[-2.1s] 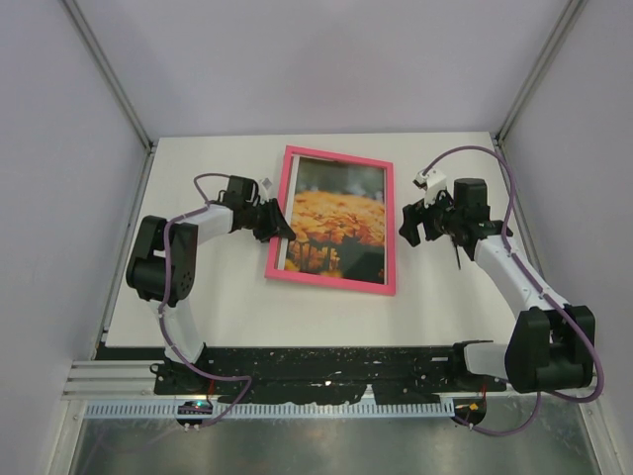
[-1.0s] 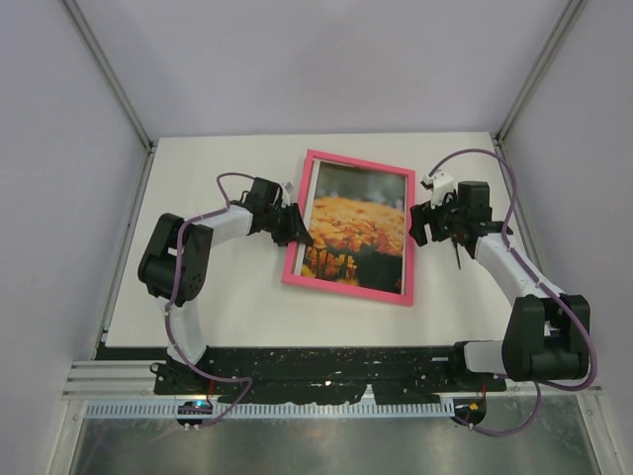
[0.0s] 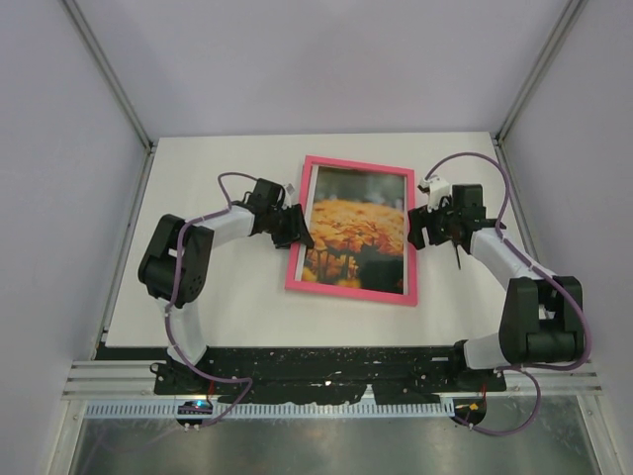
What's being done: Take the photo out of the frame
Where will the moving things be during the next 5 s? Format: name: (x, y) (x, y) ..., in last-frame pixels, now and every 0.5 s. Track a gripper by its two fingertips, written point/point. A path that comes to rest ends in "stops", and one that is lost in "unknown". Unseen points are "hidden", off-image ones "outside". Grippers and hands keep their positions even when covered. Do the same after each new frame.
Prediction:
pink picture frame: (356, 228) (361, 230) (369, 231) (369, 231) (368, 231) (368, 231) (368, 227) (354, 216) (314, 210) (269, 221) (246, 226)
robot's left gripper: (299, 247)/(312, 244) (301, 248)/(315, 245) (308, 250)/(323, 249) (300, 249)/(317, 248) (306, 250)/(315, 250) (308, 251)/(316, 250) (310, 251)/(317, 251) (296, 241)/(303, 242) (254, 240)/(262, 240) (211, 250)/(219, 250) (181, 253)/(189, 253)
robot's right gripper: (409, 239)/(431, 229) (410, 241)/(432, 231) (415, 242)/(438, 233) (415, 245)/(438, 238) (417, 248)/(438, 243) (422, 249)/(430, 247) (423, 242)/(431, 240) (410, 233)/(418, 230) (368, 230)/(375, 226) (324, 234)/(331, 229) (295, 245)/(301, 240)

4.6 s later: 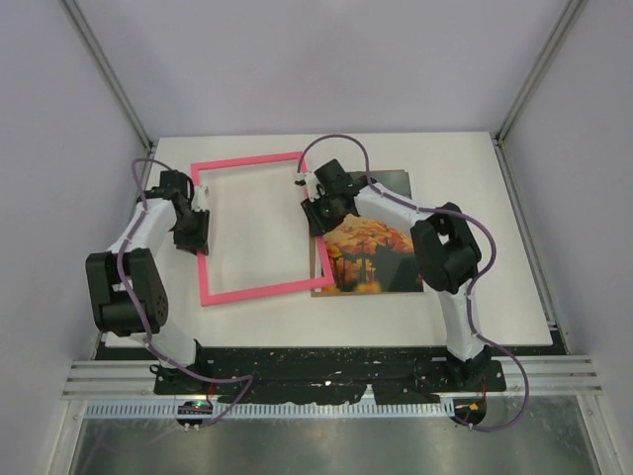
pink picture frame: (258, 224) (242, 227) (228, 230) (223, 229) (218, 228) (213, 226) (214, 227) (217, 230) stops
robot's left gripper: (199, 252)/(208, 252) (176, 253)/(183, 254) (162, 238)/(170, 239) (159, 241)/(166, 242) (155, 242)/(162, 243) (148, 241)/(160, 243) (145, 246)/(157, 247) (166, 247)/(177, 248) (162, 249)/(176, 250) (154, 247)/(171, 250) (154, 244)/(170, 249)
robot's right gripper: (313, 237)/(319, 232) (290, 248)/(297, 243) (273, 271)/(284, 257) (268, 269)/(280, 253) (264, 265)/(276, 246) (259, 259)/(270, 244) (264, 252)/(266, 250) (247, 260)/(248, 259) (257, 264)/(264, 254) (272, 255)/(279, 240) (285, 271)/(290, 257)

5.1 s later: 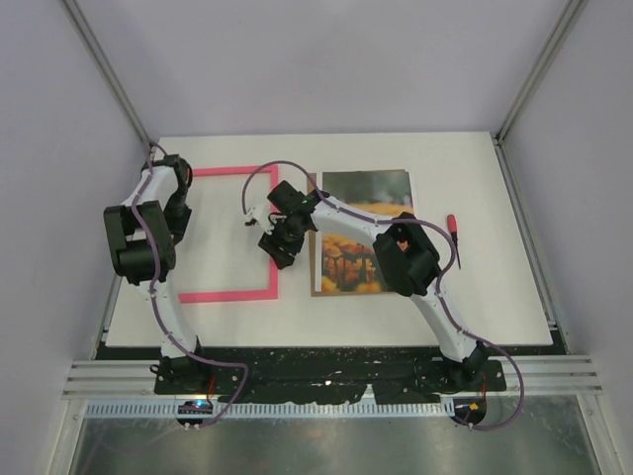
pink picture frame: (218, 233) (210, 231) (204, 230) stops
robot's left gripper: (154, 245)/(170, 249) (154, 242)/(171, 246) (161, 255)/(178, 258) (183, 268)/(199, 273) (199, 270)/(214, 275) (213, 276)/(227, 281) (228, 273)/(242, 278) (235, 252)/(249, 257) (294, 222)/(306, 227) (304, 238)/(316, 240) (305, 242)/(318, 242)
robot's right gripper: (279, 269)/(285, 255) (264, 262)/(270, 247) (263, 240)/(270, 223) (266, 220)/(273, 201) (265, 211)/(273, 185) (296, 235)/(302, 206) (367, 225)/(385, 201) (390, 244)/(411, 224) (415, 217)/(434, 217) (410, 225)/(428, 227) (409, 230)/(425, 234)

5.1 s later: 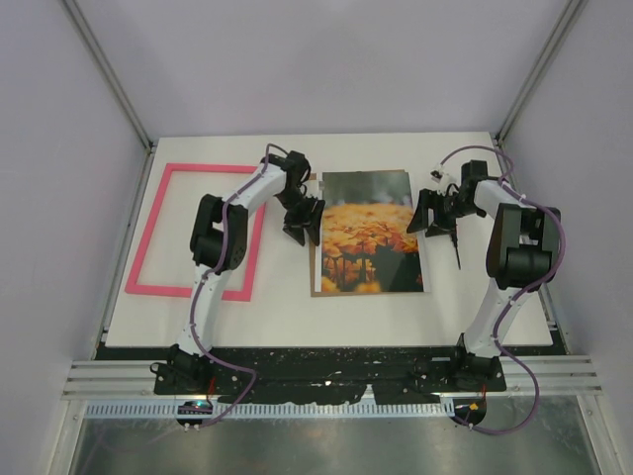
orange flower photo: (368, 230) (368, 230) (366, 229) (368, 228) (370, 227) (366, 218) (362, 211) (358, 215) (355, 219) (350, 223) (340, 224)
brown backing board: (364, 232) (364, 232) (365, 231) (366, 230) (368, 228) (364, 219) (360, 211) (357, 215) (354, 218) (349, 222) (339, 222)
robot's left gripper: (305, 244)/(319, 244) (309, 247)/(323, 245) (313, 247)/(326, 242) (316, 247)/(327, 241) (319, 245)/(330, 238) (322, 232)/(333, 225) (348, 223)/(354, 219) (339, 228)/(345, 225) (328, 241)/(333, 238) (321, 243)/(326, 241) (309, 242)/(311, 241)
robot's right gripper: (408, 231)/(425, 235) (405, 234)/(421, 238) (403, 233)/(418, 237) (405, 233)/(419, 235) (408, 233)/(420, 234) (409, 232)/(422, 233) (394, 238)/(405, 240) stops

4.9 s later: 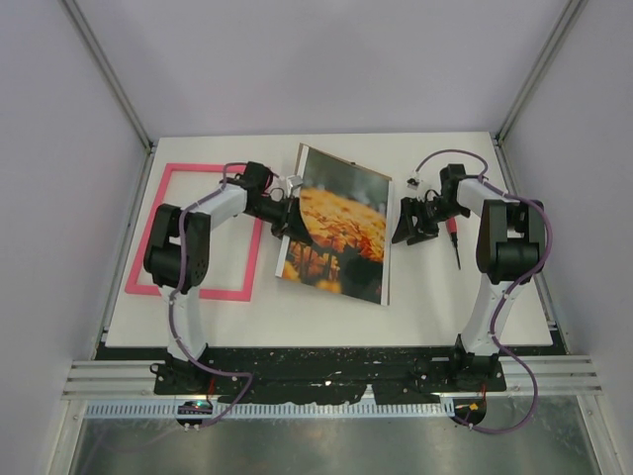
robot's right gripper: (393, 242)/(407, 244) (393, 242)/(406, 244) (392, 243)/(406, 244) (391, 243)/(404, 244) (387, 244)/(400, 245) (381, 238)/(396, 241) (364, 242)/(378, 242) (368, 242)/(382, 242) (398, 216)/(411, 222) (384, 202)/(394, 208) (380, 201)/(391, 206)

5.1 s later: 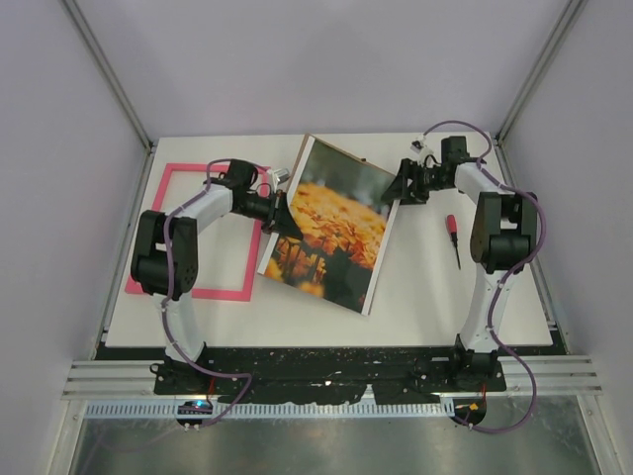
orange flower photo: (332, 225) (332, 227) (332, 231) (334, 235) stops
robot's right gripper: (381, 199)/(393, 203) (380, 205)/(393, 206) (379, 206)/(387, 206) (389, 210)/(392, 211) (392, 210)/(395, 212) (398, 210)/(399, 211) (398, 210)/(400, 212) (395, 225)/(401, 227) (421, 235)/(429, 233) (459, 288)/(467, 285) (449, 297)/(457, 295)

